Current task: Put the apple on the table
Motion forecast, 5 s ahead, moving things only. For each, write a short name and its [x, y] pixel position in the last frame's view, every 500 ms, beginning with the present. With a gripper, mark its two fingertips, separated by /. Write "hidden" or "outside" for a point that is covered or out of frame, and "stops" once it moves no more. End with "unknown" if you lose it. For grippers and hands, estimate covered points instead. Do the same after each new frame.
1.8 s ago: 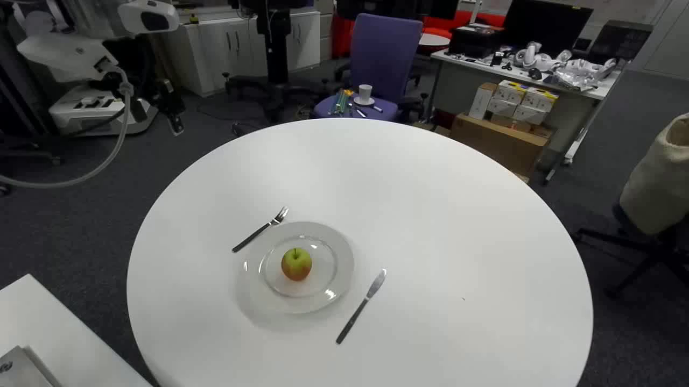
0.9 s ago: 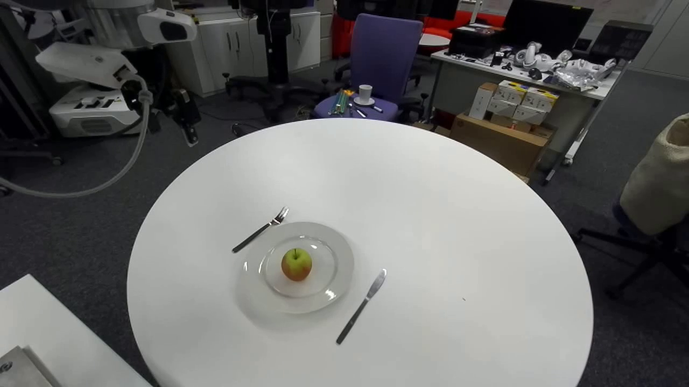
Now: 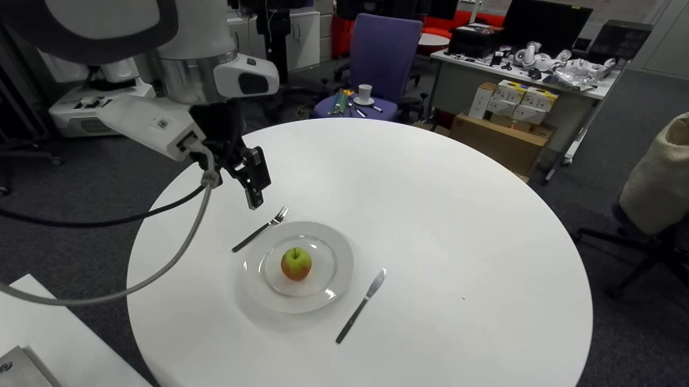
gripper: [254, 207]/[218, 187] [254, 209]/[218, 189] [265, 241]/[232, 217] [292, 273]/[262, 247] [305, 272]/[277, 247] [302, 252]/[276, 228] [296, 265]/[270, 241] [309, 282]/[279, 261] [315, 278]/[284, 261] [313, 269]/[282, 252] [312, 262]/[283, 244]

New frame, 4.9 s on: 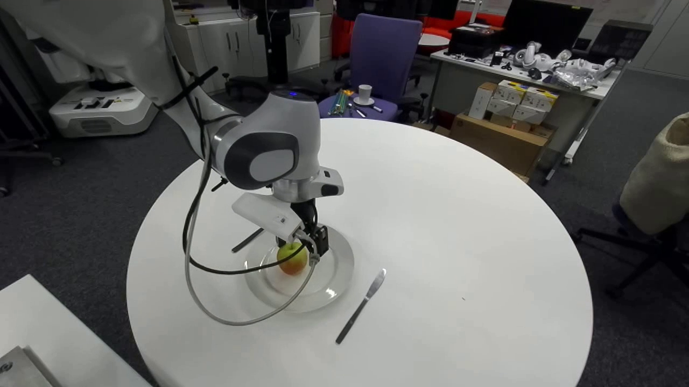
green-red apple: [292, 258] [291, 259] [291, 260] [291, 261] [291, 262] [290, 262] [289, 257] [280, 240] [253, 216] [230, 201] [214, 202]
gripper: [312, 263]/[283, 246] [309, 258]/[282, 240] [310, 261]/[283, 242] [312, 265]/[286, 245] [310, 266]/[285, 247] [305, 273]/[280, 253] [301, 272]/[282, 257] [296, 247]/[276, 233] [265, 215]/[245, 203] [244, 209]/[223, 200] [230, 211]/[207, 205]

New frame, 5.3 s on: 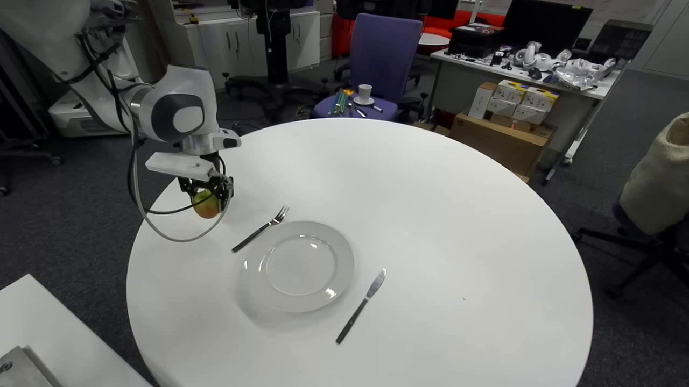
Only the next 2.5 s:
green-red apple: [206, 203] [208, 213] [210, 223] stops
gripper: [222, 211]/[199, 206] [222, 226]/[200, 221] [225, 234]/[202, 228] [227, 234]/[202, 227] [237, 221]/[208, 212] [235, 170]/[205, 161]

